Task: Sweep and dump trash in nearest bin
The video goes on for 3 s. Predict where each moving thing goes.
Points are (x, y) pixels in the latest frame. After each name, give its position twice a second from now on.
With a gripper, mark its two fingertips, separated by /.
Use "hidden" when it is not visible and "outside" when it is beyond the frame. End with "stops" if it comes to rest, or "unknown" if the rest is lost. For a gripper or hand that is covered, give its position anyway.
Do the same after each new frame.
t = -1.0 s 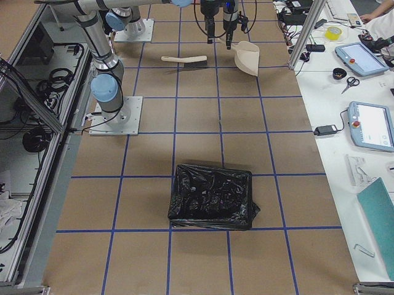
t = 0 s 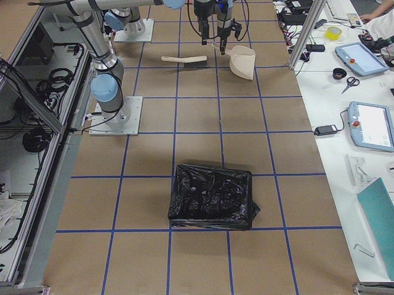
robot's left gripper: (222, 52)/(222, 55) (221, 53)/(221, 56) (220, 52)/(220, 58) (223, 40)/(222, 50) (217, 15)/(217, 25) outside/(199, 5) outside

